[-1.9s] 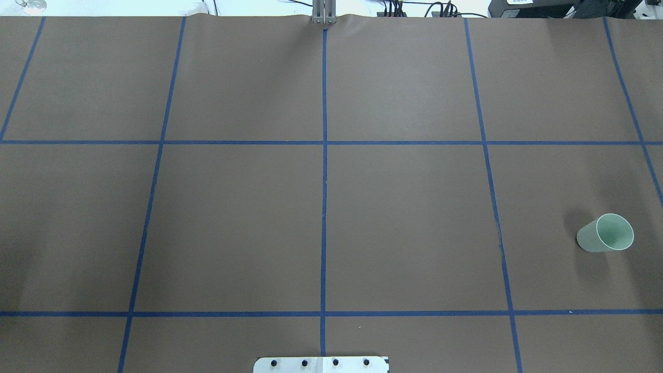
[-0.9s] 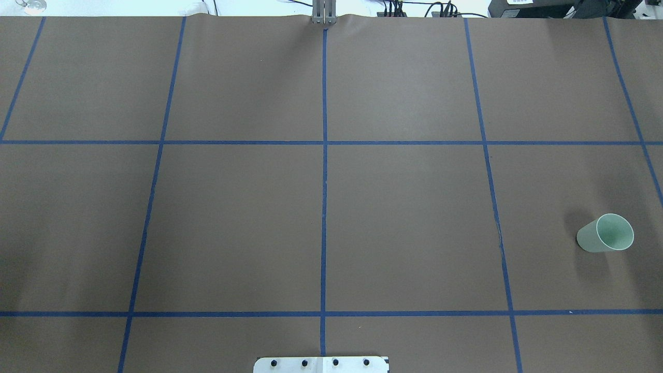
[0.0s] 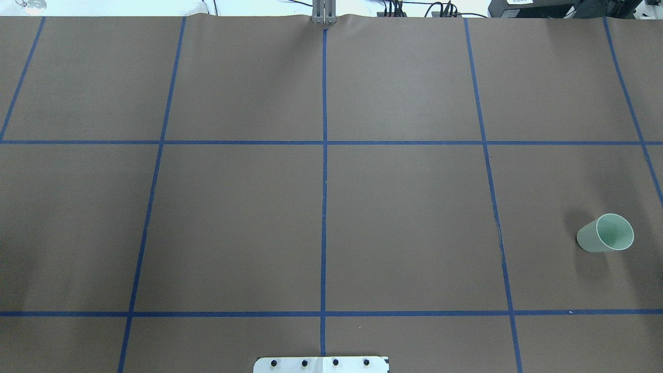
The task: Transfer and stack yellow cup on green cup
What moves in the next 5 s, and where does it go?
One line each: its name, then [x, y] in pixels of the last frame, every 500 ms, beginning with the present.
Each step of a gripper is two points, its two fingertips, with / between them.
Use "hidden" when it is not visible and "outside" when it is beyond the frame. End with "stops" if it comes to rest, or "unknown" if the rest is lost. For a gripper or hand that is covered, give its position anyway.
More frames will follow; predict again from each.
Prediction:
yellow cup: hidden hidden hidden hidden hidden hidden [27, 73] [68, 89] [98, 110] [118, 135] [146, 144]
robot's left gripper: outside outside outside outside outside outside/[0, 88] [27, 85]/[52, 97] [75, 96]/[92, 117] [120, 129]/[122, 158] [138, 148]/[133, 180] [189, 161]/[186, 192]
robot's right gripper: outside outside outside outside outside outside outside outside outside outside [566, 76]/[596, 81]

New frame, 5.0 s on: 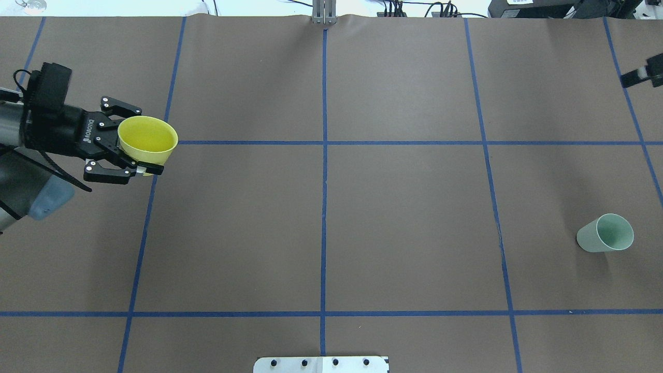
yellow cup: [147, 144] [241, 160] [286, 168] [291, 170] [295, 172] [298, 177] [300, 182] [300, 186] [301, 189] [303, 195] [307, 198]
robot's left gripper: [192, 161]/[188, 193] [254, 166]/[257, 198] [303, 170]/[309, 204] [307, 171]/[314, 205] [305, 175]/[311, 207] [308, 181]/[315, 214] [311, 187]/[317, 220] [312, 189]/[318, 223] [313, 192]/[318, 227] [315, 197]/[320, 232] [314, 199]/[319, 245]
robot's right gripper: [560, 76]/[591, 81] [459, 72]/[497, 87] [406, 78]/[449, 98] [362, 111]/[408, 128] [328, 138]/[378, 152] [314, 167]/[363, 172] [309, 178]/[358, 181] [308, 190]/[350, 191] [314, 194]/[339, 194] [320, 193]/[327, 193] [324, 189]/[326, 189]

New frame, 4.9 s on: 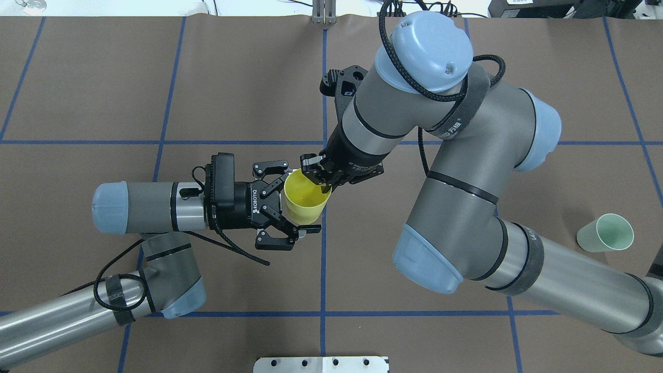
yellow cup: [306, 197] [314, 197] [341, 172] [367, 148] [415, 104] [468, 63] [531, 73] [586, 103] [637, 132] [662, 151] [662, 158]
robot's left gripper: [315, 199]/[320, 240] [315, 202]/[321, 250] [316, 200]/[323, 247] [317, 181]/[328, 226] [296, 147]/[314, 185] [245, 114]/[268, 144] [157, 120]/[182, 150] [40, 137]/[71, 164] outside outside outside
robot's right gripper: [323, 190]/[326, 189] [328, 187]/[331, 187] [355, 168]/[358, 168] [380, 144]/[382, 144] [425, 94]/[428, 95] [483, 58]/[486, 59] [552, 67]/[554, 68] [611, 97]/[614, 97] [662, 123]/outside outside outside

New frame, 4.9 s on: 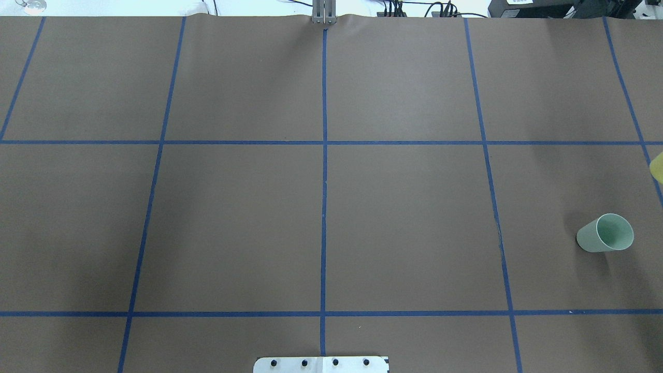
yellow cup: [662, 155] [661, 167] [658, 180] [650, 198] [643, 215] [640, 222] [635, 223] [622, 227] [614, 231] stops
robot's right gripper: outside outside outside [654, 193]/[656, 192] [654, 211]/[656, 210] [653, 217]/[655, 216] [647, 216]/[649, 215] [641, 214]/[643, 213] [625, 212]/[645, 205] [621, 208]/[654, 199] [647, 183]/outside

